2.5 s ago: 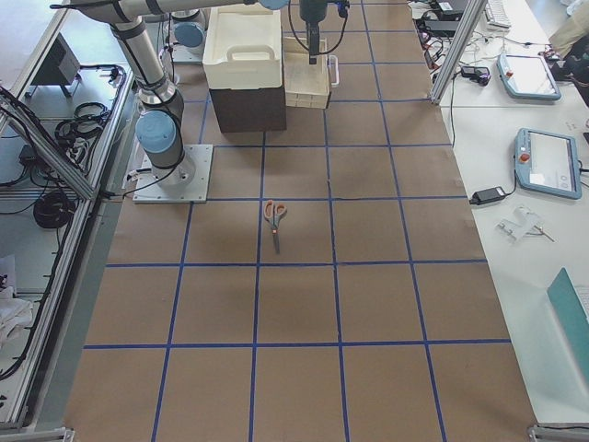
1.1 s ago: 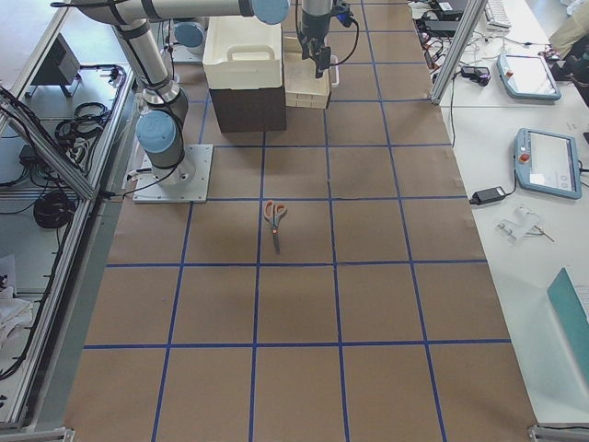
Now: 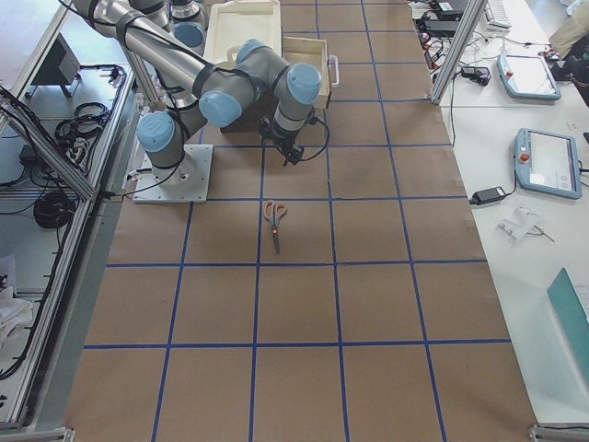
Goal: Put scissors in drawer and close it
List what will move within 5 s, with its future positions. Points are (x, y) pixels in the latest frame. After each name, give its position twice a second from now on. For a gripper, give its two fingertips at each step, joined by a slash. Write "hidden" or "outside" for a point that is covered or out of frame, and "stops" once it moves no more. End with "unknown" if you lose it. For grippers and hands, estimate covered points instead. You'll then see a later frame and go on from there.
robot's right gripper: (264, 143)/(285, 162) (250, 186)/(275, 199) (249, 209)/(274, 216) (254, 220)/(279, 224) (255, 224)/(280, 225) (256, 224)/(280, 225) (258, 225)/(282, 226) (262, 224)/(285, 224) (263, 225)/(285, 225) (265, 225)/(284, 225) (269, 226)/(280, 226)

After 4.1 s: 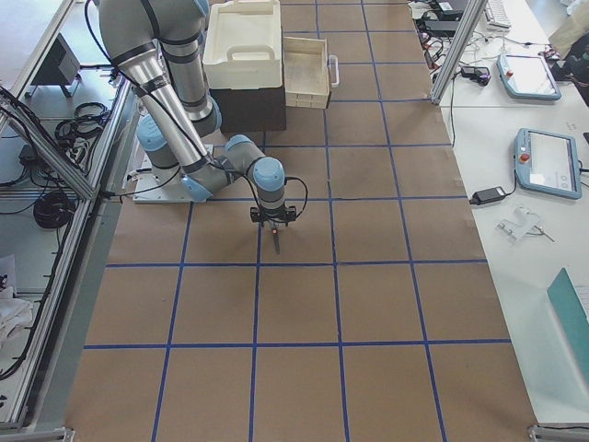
orange-handled scissors: (275, 223) (275, 223) (277, 222) (293, 210) (310, 198) (322, 176) (325, 135) (329, 95) (321, 73) (312, 54) (309, 56)
robot's right gripper: (264, 225)/(285, 225) (266, 225)/(283, 225) (269, 226)/(280, 226) (277, 224)/(286, 224) (298, 210)/(307, 209) (321, 174)/(332, 173) (330, 133)/(340, 131) (325, 94)/(334, 93) (313, 69)/(321, 68) (308, 55)/(316, 54) (304, 57)/(312, 57)

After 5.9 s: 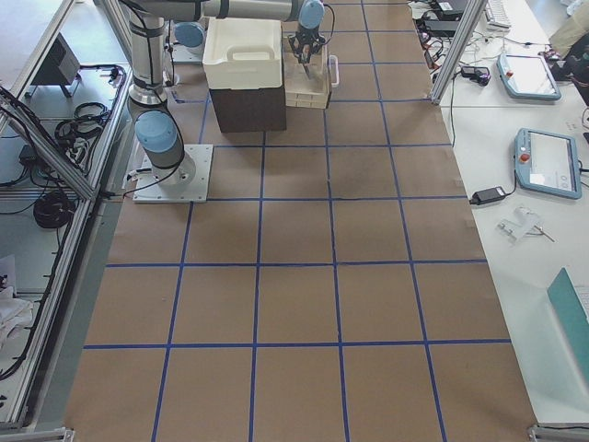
robot's left gripper: outside outside outside outside outside outside outside outside (339, 6)/(341, 19) (344, 33)/(346, 47) (342, 51)/(343, 66)
robot's right gripper: (300, 63)/(307, 62) (298, 63)/(305, 63) (292, 61)/(311, 61) (295, 54)/(318, 56) (306, 51)/(330, 57) (299, 41)/(320, 53) (302, 37)/(311, 53) (311, 35)/(316, 52) (320, 39)/(322, 58) (311, 41)/(309, 60) (322, 37)/(321, 56)

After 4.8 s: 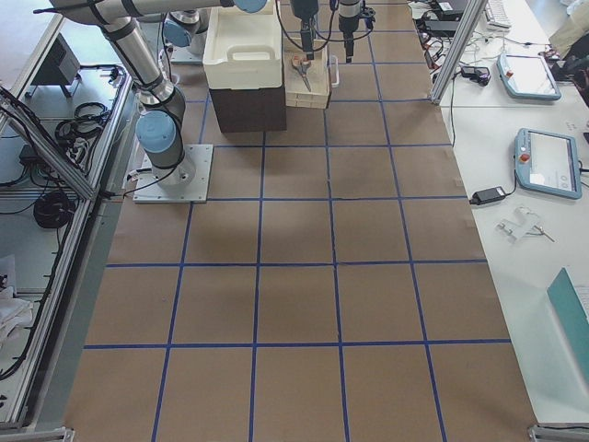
orange-handled scissors: (302, 70) (301, 70) (301, 70) (300, 70) (297, 70) (294, 69) (292, 69) (292, 69) (291, 69) (287, 69) (284, 69)
wooden drawer with white handle: (306, 72) (306, 72) (305, 71) (305, 71) (302, 71) (299, 70) (297, 70) (297, 70) (296, 70) (292, 70) (289, 69)
robot's left gripper: (343, 45)/(345, 60) (338, 56)/(340, 70) (333, 55)/(336, 70) (331, 51)/(334, 65) (328, 50)/(331, 65) (324, 48)/(327, 63) (323, 48)/(327, 63) (323, 51)/(329, 66) (319, 52)/(325, 67) (315, 51)/(321, 66) (309, 53)/(314, 68)
robot's right gripper: (313, 40)/(311, 59) (331, 34)/(330, 53) (328, 37)/(327, 56) (326, 38)/(324, 57) stops

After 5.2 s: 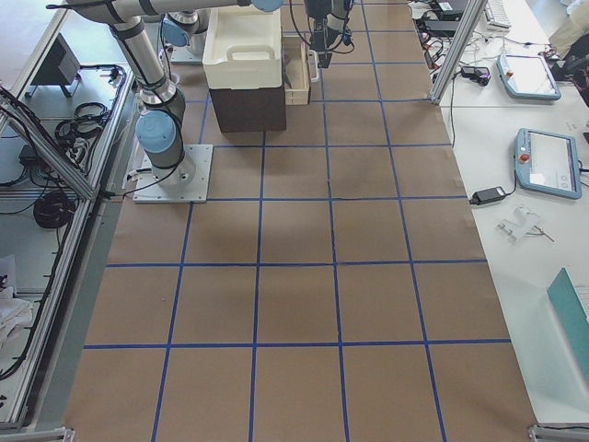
wooden drawer with white handle: (287, 69) (285, 69) (284, 69) (283, 69) (279, 69) (275, 69) (272, 69) (269, 68) stops
robot's left gripper: (306, 52)/(312, 68) (304, 51)/(311, 67) (307, 51)/(314, 67) (304, 52)/(311, 68) (300, 50)/(307, 66) (296, 50)/(302, 67) (290, 50)/(297, 67) (287, 50)/(294, 68) (285, 51)/(291, 68) (284, 50)/(291, 68) (293, 46)/(300, 63)

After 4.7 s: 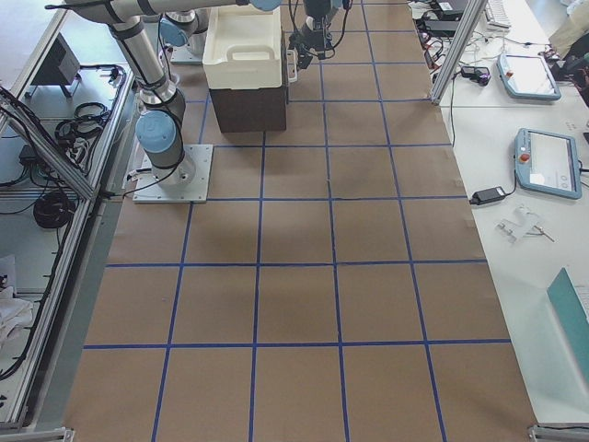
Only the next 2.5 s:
robot's left gripper: (285, 50)/(291, 68) (300, 43)/(307, 59) (320, 25)/(326, 38) outside/(336, 8) outside outside
robot's right gripper: (324, 40)/(322, 59) (322, 40)/(321, 59) (322, 41)/(321, 59) (317, 41)/(315, 59) (315, 41)/(314, 59) (311, 42)/(310, 60)

